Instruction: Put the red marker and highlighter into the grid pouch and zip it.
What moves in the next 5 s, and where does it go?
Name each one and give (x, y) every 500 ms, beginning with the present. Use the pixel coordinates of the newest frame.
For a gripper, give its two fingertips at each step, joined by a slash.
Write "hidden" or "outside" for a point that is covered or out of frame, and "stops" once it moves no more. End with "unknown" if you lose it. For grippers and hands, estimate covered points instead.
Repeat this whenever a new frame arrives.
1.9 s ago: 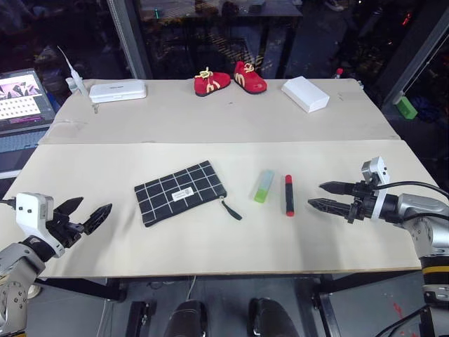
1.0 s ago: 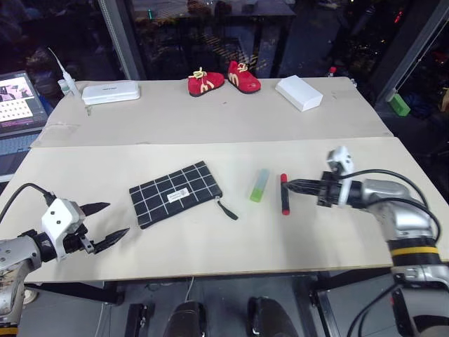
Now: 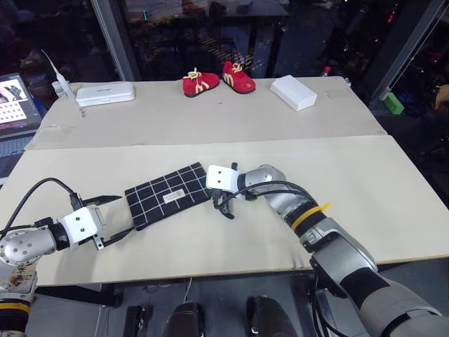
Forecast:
black grid pouch: (170, 196) (171, 196) (171, 196) (171, 196) (168, 188) (172, 181) (176, 178) (176, 177) (176, 176) (178, 175) (182, 175)
left gripper: (123, 197)/(135, 227) (133, 192)/(145, 222) (141, 187)/(152, 218) (154, 205)/(158, 215) (154, 202)/(157, 206) (161, 193)/(164, 196) (167, 189)/(168, 192) (167, 188)/(168, 191) (166, 187)/(168, 190) (167, 186)/(169, 189) (169, 185)/(171, 188)
right gripper: (207, 190)/(206, 192) (206, 190)/(206, 192) (206, 190)/(206, 192) (207, 190)/(206, 192) (215, 155)/(210, 163) (224, 152)/(214, 162) (224, 163)/(214, 172) (216, 167)/(210, 173) (208, 170)/(206, 173) (190, 178)/(187, 187) (176, 186)/(172, 203)

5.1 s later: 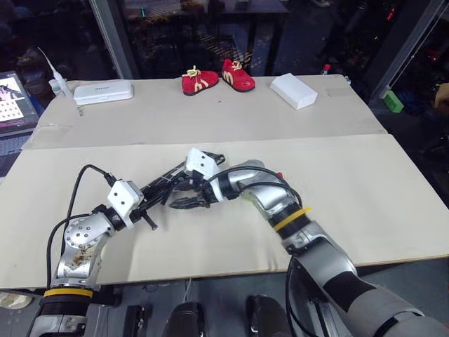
black grid pouch: (182, 175) (189, 178) (197, 177) (198, 179) (197, 180) (201, 180) (203, 180) (204, 180) (202, 181) (203, 184) (203, 184)
red and black marker: (281, 193) (281, 194) (285, 194) (288, 190) (280, 158) (252, 177) (245, 183) (255, 180) (254, 177) (250, 181) (243, 177)
left gripper: (169, 185)/(171, 188) (173, 185)/(175, 188) (181, 185)/(183, 188) (182, 186)/(184, 189) (180, 188)/(182, 192) (184, 191)/(186, 194) (188, 195)/(190, 199) stops
right gripper: (173, 187)/(168, 206) (266, 165)/(251, 184) (287, 182)/(272, 194) (284, 186)/(280, 191) (279, 157)/(275, 162) (250, 174)/(249, 180) (243, 180)/(243, 186) (253, 176)/(253, 183) (252, 174)/(251, 180) (248, 178)/(247, 185) (238, 175)/(238, 180)

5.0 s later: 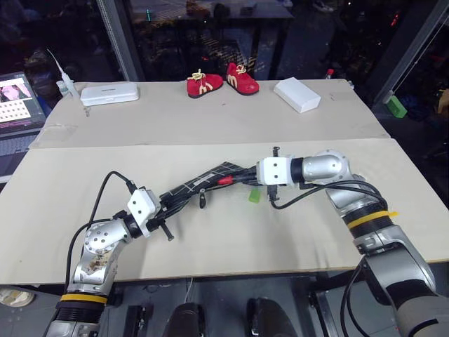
red and black marker: (243, 177) (220, 183) hidden hidden hidden hidden hidden hidden hidden hidden hidden
green highlighter: (258, 187) (258, 187) (258, 186) (257, 186) (257, 186) (260, 186) (260, 189) (260, 191) (264, 176) (255, 183) (235, 186)
right gripper: (238, 175)/(238, 180) (209, 179)/(208, 191) (227, 169)/(223, 190) (263, 161)/(255, 181) (262, 173)/(252, 185) (253, 170)/(248, 183) (252, 176)/(246, 188) (251, 179)/(246, 192) (266, 177)/(260, 182) (259, 178)/(255, 189) (239, 178)/(238, 192)

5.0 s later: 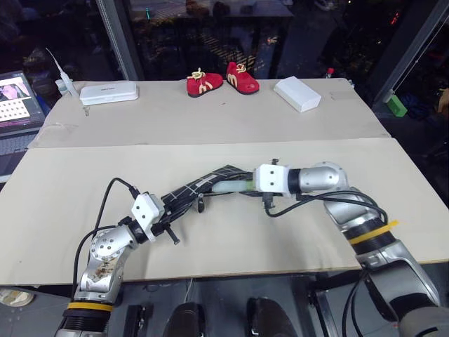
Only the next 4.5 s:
black grid pouch: (207, 186) (203, 190) (206, 187) (207, 186) (207, 185) (207, 185) (208, 184) (210, 185) (215, 187) (234, 192)
green highlighter: (235, 186) (225, 192) (218, 185) hidden hidden hidden (220, 183) hidden hidden hidden
left gripper: (192, 198)/(194, 201) (192, 199)/(194, 202) (194, 197)/(196, 200) (193, 195)/(195, 198) (193, 193)/(195, 196) (193, 193)/(196, 197) (194, 195)/(196, 199) (194, 197)/(196, 200) (197, 199)/(199, 204) (218, 201)/(217, 206)
right gripper: (239, 178)/(238, 192) (212, 183)/(209, 201) (251, 148)/(245, 173) (225, 169)/(219, 187) (199, 190)/(194, 201) (204, 193)/(202, 197) (228, 187)/(226, 190) (264, 183)/(262, 185) (300, 187)/(289, 201) (311, 199)/(300, 213)

